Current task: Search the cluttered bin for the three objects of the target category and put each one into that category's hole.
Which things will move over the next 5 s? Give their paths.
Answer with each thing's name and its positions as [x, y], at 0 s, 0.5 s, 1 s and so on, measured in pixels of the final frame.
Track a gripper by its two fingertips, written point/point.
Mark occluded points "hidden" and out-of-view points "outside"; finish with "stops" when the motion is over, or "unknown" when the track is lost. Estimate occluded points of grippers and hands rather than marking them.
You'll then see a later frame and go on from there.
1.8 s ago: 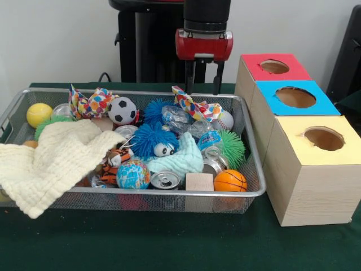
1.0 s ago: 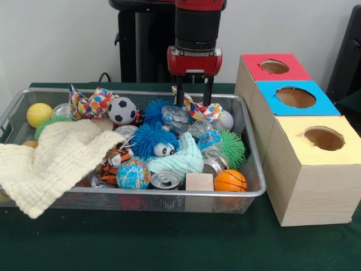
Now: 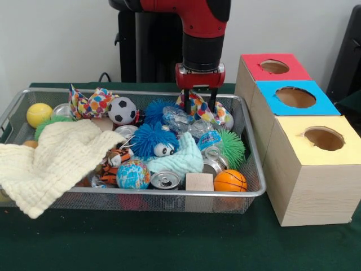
crumpled polka-dot paper: [202, 110] [203, 110] [210, 97] [235, 60] [276, 38] [323, 51] [319, 76] [305, 97] [310, 105] [328, 112] [337, 122]
gripper: [208, 115]/[191, 117] [201, 115]/[201, 115] [212, 100]/[212, 100] [242, 53]/[242, 53] [284, 31]/[284, 31] [343, 45]/[343, 45] [326, 72]/[326, 72] [304, 100]/[304, 100] [320, 105]/[320, 105] [340, 122]/[340, 122] [352, 135]/[352, 135]

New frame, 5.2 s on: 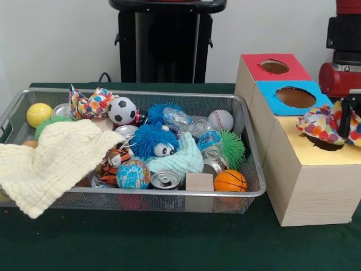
crumpled polka-dot paper: [337, 125] [327, 131] [325, 136] [325, 138] [326, 137] [331, 133] [333, 133] [329, 136] [326, 139] [325, 142] [325, 142]
gripper: [352, 137]/[352, 137] [332, 138]/[332, 138] [313, 144]/[313, 144] [313, 147]/[313, 147] [313, 147]/[313, 147] [329, 141]/[329, 141] [324, 144]/[324, 144] [320, 154]/[320, 154] [314, 161]/[314, 161] [312, 170]/[312, 170] [312, 173]/[312, 173]

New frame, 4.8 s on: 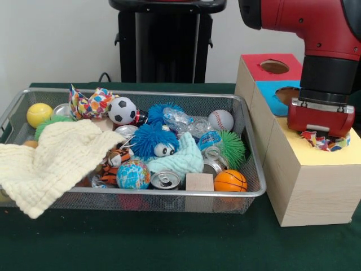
crumpled polka-dot paper: [325, 142] [325, 142] [325, 140] [326, 137] [326, 127] [328, 123] [328, 120] [326, 118] [325, 117] [326, 124] [328, 133]
gripper: [312, 171]/[312, 171] [313, 172]/[313, 172] [312, 169]/[312, 169] [313, 158]/[313, 158] [317, 141]/[317, 141] [341, 135]/[316, 131] [338, 131]/[314, 127] [334, 122]/[310, 118] [322, 115]/[322, 115] [322, 114]/[322, 114] [312, 146]/[312, 146]

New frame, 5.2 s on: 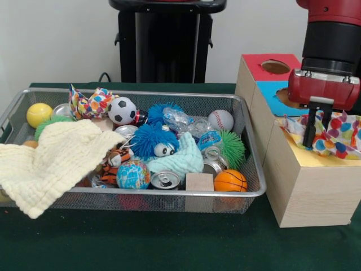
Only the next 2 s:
crumpled polka-dot paper: [329, 135] [330, 135] [337, 132] [334, 133] [333, 137]
gripper: [313, 147]/[313, 147] [314, 147]/[314, 147] [327, 144]/[327, 144] [323, 145]/[323, 145] [316, 158]/[316, 158]

